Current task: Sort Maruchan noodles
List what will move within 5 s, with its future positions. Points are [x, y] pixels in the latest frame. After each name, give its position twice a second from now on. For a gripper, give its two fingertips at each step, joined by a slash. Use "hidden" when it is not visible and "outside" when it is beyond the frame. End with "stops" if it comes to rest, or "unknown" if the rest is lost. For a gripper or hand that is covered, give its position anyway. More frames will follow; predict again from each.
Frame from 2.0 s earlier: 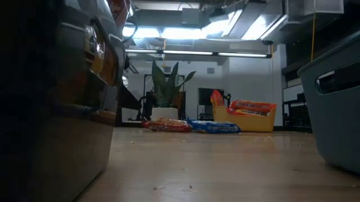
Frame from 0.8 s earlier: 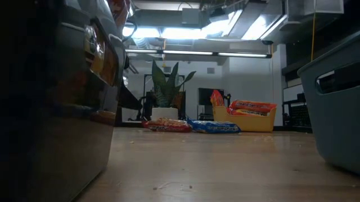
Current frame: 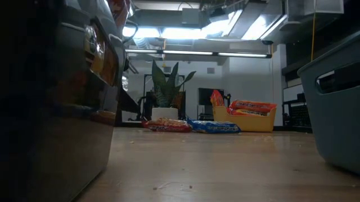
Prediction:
robot's left gripper: [140, 116]/[140, 116] [140, 117]/[140, 117] [140, 117]/[140, 117] [140, 117]/[140, 117] [140, 117]/[140, 117] [139, 117]/[139, 117] [145, 105]/[145, 105] [170, 69]/[170, 69] [159, 53]/[159, 53] [153, 68]/[153, 68] [165, 63]/[165, 63]
robot's right gripper: outside outside outside [352, 42]/[342, 54] [329, 77]/[326, 79] [357, 84]/[348, 92] [279, 61]/[278, 68] [206, 76]/[211, 77] [206, 115]/[207, 115] [207, 124]/[208, 125] [200, 102]/[200, 103]

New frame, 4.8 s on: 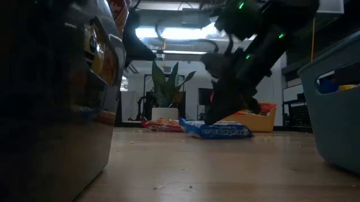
blue Maruchan ramen packet: [216, 130] [217, 130] [217, 130] [216, 127] [210, 120] [207, 118] [205, 117] [209, 113] [208, 112] [231, 75] hidden
robot's left gripper: [155, 63]/[155, 63] [181, 90]/[181, 90] [184, 121]/[184, 121] [190, 124]/[190, 124] [184, 132]/[184, 132] [181, 135]/[181, 135] [181, 135]/[181, 135] [179, 147]/[179, 147] [180, 139]/[180, 139] [163, 90]/[163, 90] [157, 54]/[157, 54]
robot's right gripper: [206, 124]/[206, 124] [200, 80]/[200, 80] [221, 91]/[222, 91] [227, 95]/[234, 98] [219, 92]/[222, 93] [233, 107]/[228, 101] [224, 110]/[211, 97] [218, 123]/[207, 106] [212, 111]/[209, 105] [230, 60]/[228, 62] outside

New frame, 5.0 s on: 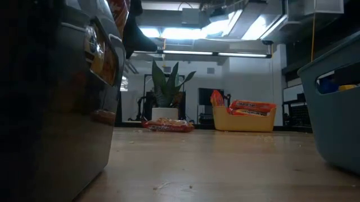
blue Maruchan ramen packet: hidden hidden hidden [352, 0] [351, 11] [349, 31] [347, 46] [344, 53] stops
robot's left gripper: [157, 54]/[157, 54] [156, 53]/[156, 53] [157, 54]/[157, 54] [157, 54]/[157, 54] [157, 55]/[157, 55] [157, 55]/[157, 55] [157, 55]/[157, 55] [157, 55]/[157, 55] [153, 76]/[153, 76] [153, 103]/[153, 103] [161, 124]/[161, 124]
robot's right gripper: outside outside outside outside outside outside outside outside [297, 9]/[304, 40] [227, 35]/[228, 53] [222, 43]/[225, 57]

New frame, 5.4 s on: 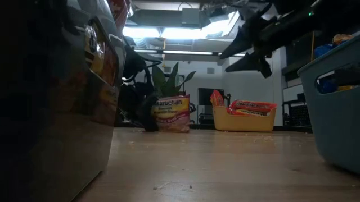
red Maruchan ramen packet: [170, 114] [171, 116] [171, 116] [171, 116] [170, 116] [164, 97] [149, 46] [141, 8] hidden hidden hidden
robot's left gripper: [154, 139]/[154, 139] [153, 141]/[153, 141] [153, 141]/[153, 141] [152, 142]/[152, 142] [152, 142]/[152, 142] [144, 125]/[144, 125] [110, 46]/[110, 46] [83, 3]/[83, 3] [82, 7]/[82, 7] [82, 8]/[82, 8] [82, 12]/[82, 12]
robot's right gripper: [219, 57]/[225, 69] [189, 70]/[195, 69] [174, 89]/[179, 88] [173, 109]/[177, 109] [171, 112]/[174, 113] [173, 101]/[174, 102] [149, 41]/[150, 47] outside outside outside outside

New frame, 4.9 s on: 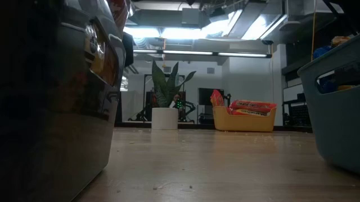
robot's left gripper: [82, 12]/[82, 12] [82, 12]/[82, 12] [82, 12]/[82, 12] [83, 15]/[83, 15] [82, 17]/[82, 17] [82, 20]/[82, 20] [82, 13]/[82, 13] [79, 4]/[79, 4] outside [85, 23]/[85, 23] [83, 17]/[83, 17]

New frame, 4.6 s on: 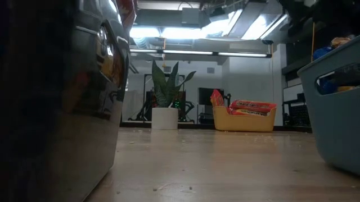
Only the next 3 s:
robot's left gripper: [87, 23]/[87, 23] [81, 32]/[81, 32] [84, 43]/[84, 43] [93, 54]/[93, 54] [96, 57]/[96, 57] stops
robot's right gripper: outside outside outside/[298, 10] [293, 38]/[283, 51] stops

